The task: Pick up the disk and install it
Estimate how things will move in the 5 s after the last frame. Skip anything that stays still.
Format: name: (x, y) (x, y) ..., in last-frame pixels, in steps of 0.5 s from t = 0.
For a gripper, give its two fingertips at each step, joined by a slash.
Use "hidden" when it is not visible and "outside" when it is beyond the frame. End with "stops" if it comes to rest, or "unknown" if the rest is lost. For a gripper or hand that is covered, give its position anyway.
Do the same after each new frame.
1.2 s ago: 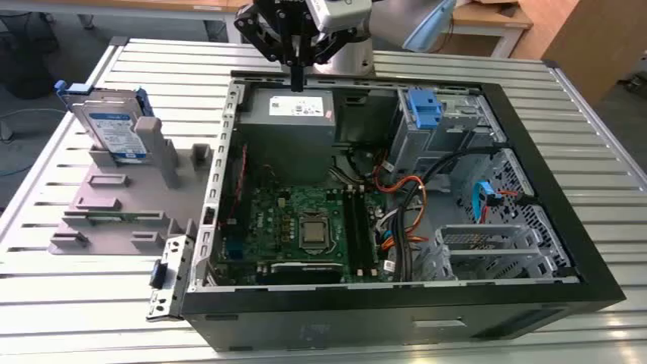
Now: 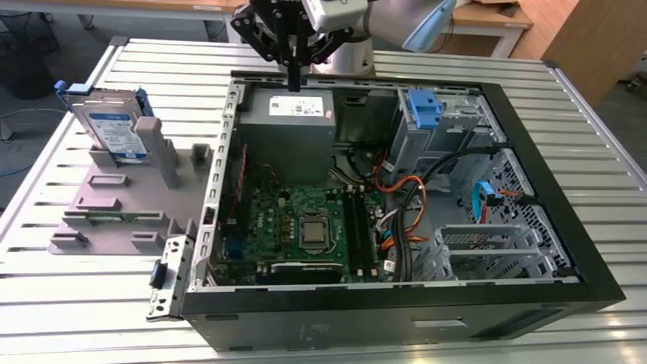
black robot gripper: (291, 91)/(297, 91) (290, 91)/(296, 91) (289, 91)/(295, 91) (287, 91)/(293, 91) (286, 91)/(292, 91) (283, 91)/(289, 91) (280, 90)/(286, 90) (276, 90)/(282, 90) (272, 90)/(278, 90) (266, 90)/(272, 90) (260, 90)/(266, 90)

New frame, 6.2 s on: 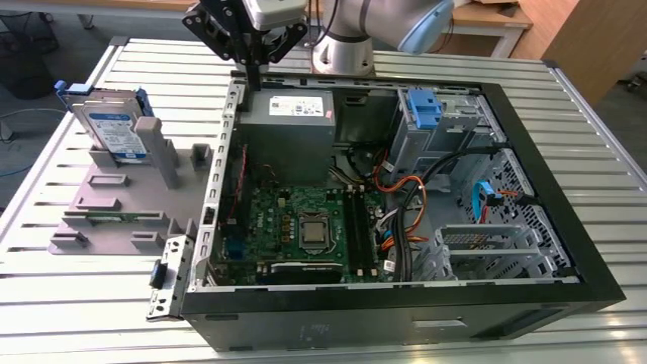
black robot gripper: (252, 90)/(258, 90) (249, 90)/(255, 90) (245, 90)/(251, 90) (240, 90)/(246, 90) (233, 90)/(239, 90) (226, 90)/(233, 90) (218, 89)/(224, 89) (212, 89)/(218, 89) (208, 89)/(214, 89) stops

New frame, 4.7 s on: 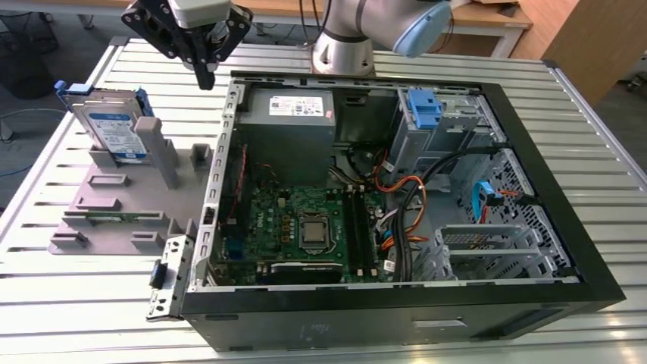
black robot gripper: (203, 89)/(209, 89) (203, 89)/(209, 89) (201, 89)/(207, 89) (197, 89)/(203, 89) (190, 89)/(196, 89) (183, 89)/(189, 89) (176, 89)/(182, 89) (169, 89)/(175, 89) (162, 89)/(168, 89) (158, 89)/(164, 89) (155, 89)/(161, 89)

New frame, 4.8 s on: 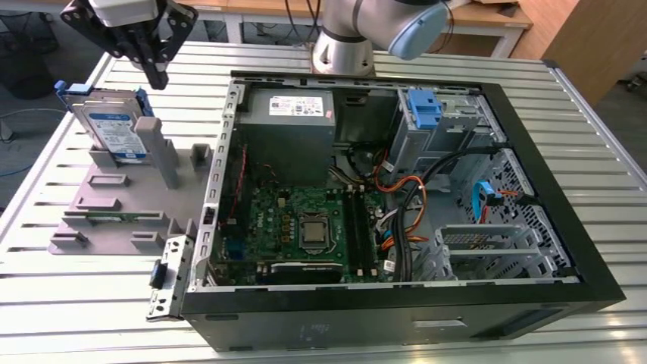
black robot gripper: (156, 89)/(162, 89) (154, 89)/(160, 89) (152, 89)/(158, 89) (152, 89)/(158, 89) (148, 89)/(154, 89) (144, 89)/(150, 89) (140, 89)/(146, 89) (136, 89)/(143, 89) (134, 89)/(140, 89) stops

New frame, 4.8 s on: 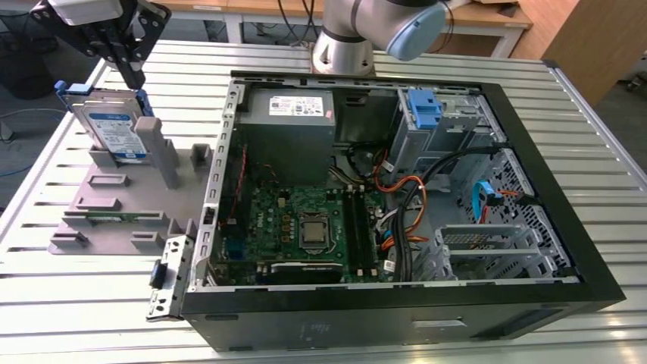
black robot gripper: (132, 89)/(139, 89) (129, 89)/(135, 89) (124, 89)/(130, 89) (116, 89)/(123, 89) (109, 89)/(115, 89) (103, 87)/(109, 87) (100, 84)/(106, 84) (97, 83)/(103, 83) stops

